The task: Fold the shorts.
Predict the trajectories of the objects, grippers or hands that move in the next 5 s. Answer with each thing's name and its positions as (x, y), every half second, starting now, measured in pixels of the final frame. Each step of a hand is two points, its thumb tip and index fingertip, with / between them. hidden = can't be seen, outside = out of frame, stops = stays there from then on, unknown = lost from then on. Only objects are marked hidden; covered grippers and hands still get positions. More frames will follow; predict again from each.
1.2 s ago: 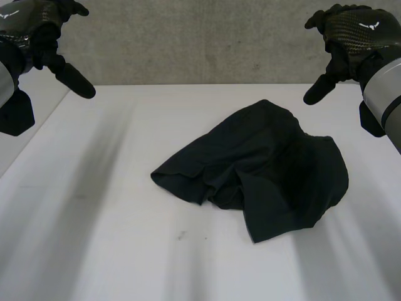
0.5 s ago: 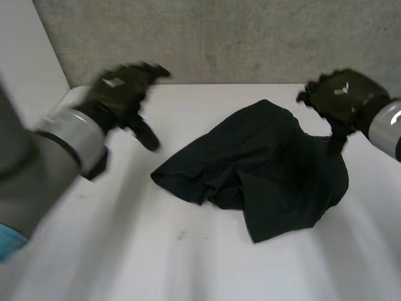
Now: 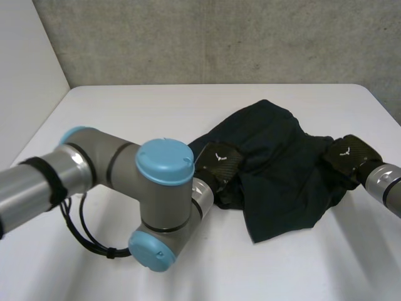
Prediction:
black shorts: (263, 168) (235, 159) (219, 154) (219, 153) (219, 152) (221, 149) (222, 146) (216, 169) (208, 199) (205, 206) (201, 199)
left gloved robot hand: (226, 196)/(245, 162) (179, 179)/(194, 133) (153, 185)/(168, 135) (159, 214)/(176, 172) (170, 198)/(185, 159) (174, 184)/(186, 154) (171, 170)/(181, 151) (154, 182)/(164, 163) (134, 201)/(144, 179) (133, 206)/(143, 181) (128, 199)/(138, 177)
right gloved robot hand: (338, 187)/(321, 162) (278, 191)/(262, 154) (266, 194)/(247, 152) (311, 192)/(289, 160) (300, 177)/(288, 160) (296, 174)/(284, 156) (297, 164)/(286, 147) (293, 200)/(279, 167) (288, 248)/(269, 194) (268, 276)/(252, 222) (263, 249)/(248, 215)

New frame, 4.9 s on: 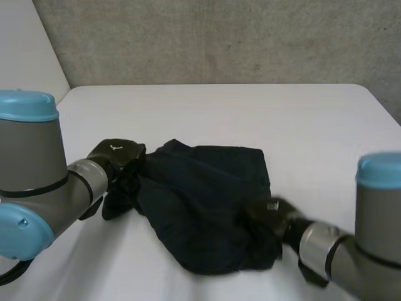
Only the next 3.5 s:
black shorts: (200, 202) (204, 189) (208, 129) (212, 91) (217, 143) (219, 164) stops
left gloved robot hand: (131, 200)/(141, 177) (118, 195)/(127, 176) (123, 147)/(130, 131) (128, 121)/(133, 105) (129, 181)/(139, 160) (127, 211)/(142, 188) (133, 219)/(148, 193) (137, 224)/(152, 196)
right gloved robot hand: (257, 257)/(243, 221) (285, 219)/(267, 192) (275, 160)/(261, 136) (268, 125)/(258, 104) (276, 187)/(264, 166) (279, 211)/(266, 191) stops

